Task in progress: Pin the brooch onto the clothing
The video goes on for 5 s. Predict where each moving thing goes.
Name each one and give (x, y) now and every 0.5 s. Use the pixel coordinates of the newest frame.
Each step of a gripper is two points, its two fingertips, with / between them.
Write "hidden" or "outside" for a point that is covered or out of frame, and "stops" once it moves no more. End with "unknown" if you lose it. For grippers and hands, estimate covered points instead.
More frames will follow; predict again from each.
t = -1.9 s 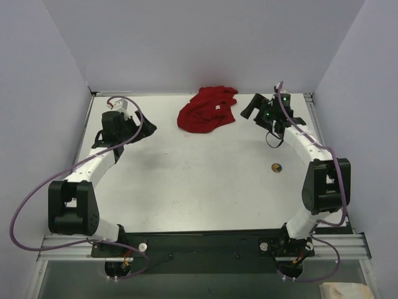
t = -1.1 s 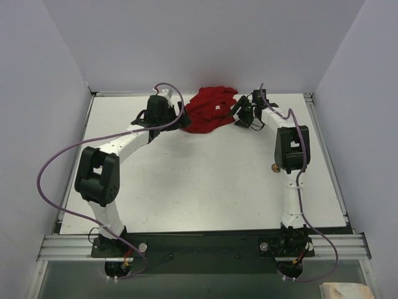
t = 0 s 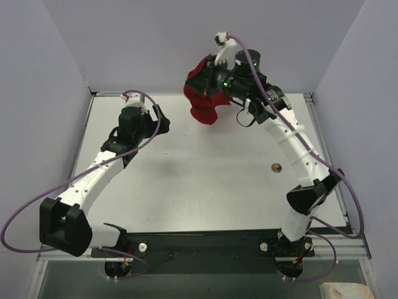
red T-shirt: (205, 92) (193, 163) (190, 166) (191, 166) (192, 148) (187, 136) (179, 153) (173, 164) (172, 169) stops
robot's left gripper: (149, 125)/(168, 121) (128, 146)/(145, 138) (147, 166)/(163, 160) (165, 185)/(167, 185) (172, 115)/(172, 115) (159, 110)/(159, 110) (152, 113)/(152, 113) (118, 140)/(141, 138) (199, 135)/(216, 142) (228, 148)/(238, 158) (225, 149)/(229, 153)
robot's right gripper: (188, 82)/(190, 81) (172, 182)/(186, 172) (183, 147)/(200, 143) (183, 157)/(200, 156) (201, 138)/(217, 140) (216, 133)/(233, 133) (212, 140)/(229, 139) (222, 143)/(240, 148) (251, 139)/(268, 149) (263, 144)/(278, 157) (261, 144)/(276, 157)

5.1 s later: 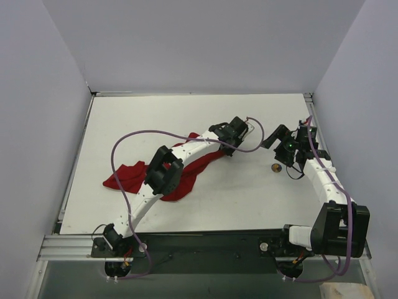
red T-shirt: (172, 169) (171, 168) (170, 164) (173, 167) (176, 169) (178, 171) (178, 170) (185, 153) (195, 130) (191, 138) (200, 152)
robot's left gripper: (226, 151)/(227, 152) (217, 136)/(217, 136) (156, 132)/(156, 132) (159, 179)/(159, 179) (162, 183)/(162, 183) (165, 183)/(165, 183) (165, 182)/(165, 182) (168, 145)/(168, 145) (125, 72)/(125, 72) (84, 74)/(84, 74) (128, 64)/(128, 64)
robot's right gripper: (261, 144)/(276, 157) (256, 146)/(271, 157) (227, 142)/(245, 148) (207, 139)/(224, 143) (203, 127)/(216, 131) (200, 129)/(209, 133) (201, 135)/(203, 136) (226, 92)/(228, 93) (275, 54)/(277, 54) (308, 69)/(310, 69) (266, 57)/(268, 58)

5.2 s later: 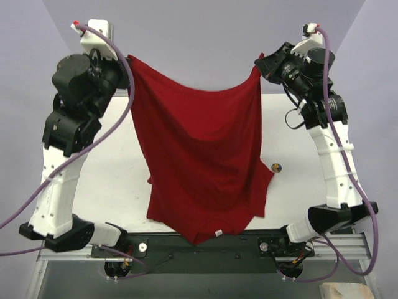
red T-shirt: (202, 156) (197, 79) (193, 112) (194, 144) (195, 128) (195, 95) (193, 143) (193, 166) (193, 177) (197, 173) (197, 169)
small round brooch: (276, 168) (276, 168) (276, 168) (276, 168) (276, 166) (277, 159) (277, 159) hidden (277, 159) stops
robot's left gripper: (127, 58)/(127, 58) (110, 37)/(110, 37) (95, 60)/(95, 60) (114, 49)/(114, 49) (120, 40)/(120, 40) (73, 41)/(73, 41) (71, 61)/(71, 61) (92, 60)/(92, 60) (140, 95)/(140, 95) (149, 102)/(149, 102) (146, 97)/(146, 97)
robot's right gripper: (257, 61)/(260, 61) (280, 32)/(283, 33) (290, 64)/(292, 64) (281, 58)/(283, 59) (266, 50)/(267, 51) (312, 53)/(314, 53) (313, 75)/(315, 75) (304, 80)/(306, 80) (253, 99)/(255, 99) (240, 101)/(242, 102) (237, 95)/(238, 96)

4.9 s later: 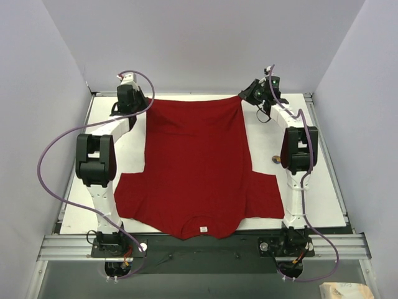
small round brooch: (277, 159) (277, 159) (277, 159) (277, 159) (277, 159) (277, 159) (277, 159) (276, 159) (272, 158) (269, 158) (267, 157)
robot's left gripper: (147, 100)/(147, 100) (140, 98)/(152, 94) (134, 100)/(149, 93) (147, 135)/(161, 130) (152, 149)/(167, 145) (184, 139)/(200, 139) (220, 150)/(235, 155) (214, 155)/(230, 159) (213, 154)/(229, 158) (227, 147)/(242, 149) (255, 153)/(266, 153)
robot's right gripper: (239, 96)/(240, 97) (232, 91)/(242, 99) (243, 87)/(257, 97) (249, 133)/(267, 142) (257, 141)/(277, 151) (268, 142)/(286, 155) (278, 150)/(291, 164) (275, 152)/(285, 164) (272, 151)/(279, 159) (268, 150)/(275, 158) (268, 151)/(274, 158)

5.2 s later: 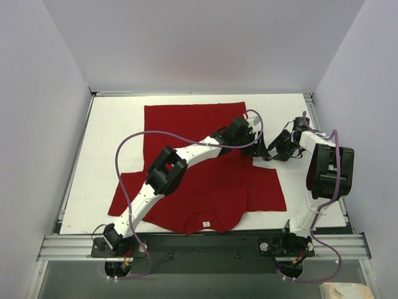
small round brooch: (267, 157) (265, 156) (263, 155) (261, 154) (259, 153) (257, 152) (257, 152) (256, 152) stops
robot's left gripper: (258, 156)/(268, 156) (255, 158)/(264, 157) (253, 157)/(262, 155) (254, 154)/(261, 152) (252, 152)/(259, 150) (250, 151)/(257, 149) (250, 151)/(255, 149) (250, 151)/(255, 149) (249, 149)/(254, 148) (249, 149)/(256, 147) (244, 150)/(250, 150)
robot's right gripper: (267, 151)/(274, 158) (266, 151)/(272, 158) (265, 153)/(269, 157) (263, 152)/(266, 155) (261, 151)/(264, 154) (259, 144)/(267, 153) (257, 146)/(262, 151) (258, 148)/(261, 151) (254, 151)/(256, 154) (254, 149)/(256, 154) (257, 144)/(264, 153)

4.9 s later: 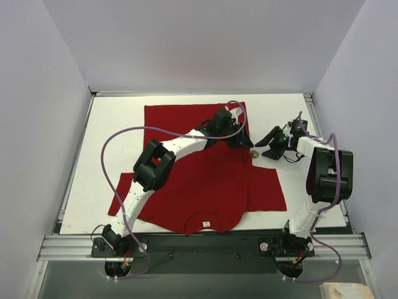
robot's left gripper: (246, 147)/(252, 146) (245, 157)/(251, 157) (249, 157)/(253, 157) (250, 157)/(252, 157) (249, 157)/(250, 157) (249, 157)/(249, 157) (250, 157)/(251, 157) (250, 157)/(250, 157) (251, 154)/(252, 154) (252, 153)/(252, 153) (247, 155)/(254, 154)
robot's right gripper: (256, 146)/(262, 154) (255, 145)/(261, 153) (253, 147)/(259, 153) (252, 148)/(256, 154) (254, 147)/(258, 153) (253, 146)/(257, 153) (250, 147)/(253, 151) (252, 146)/(253, 148) (252, 141)/(257, 148) (251, 147)/(253, 151) (251, 147)/(252, 148)

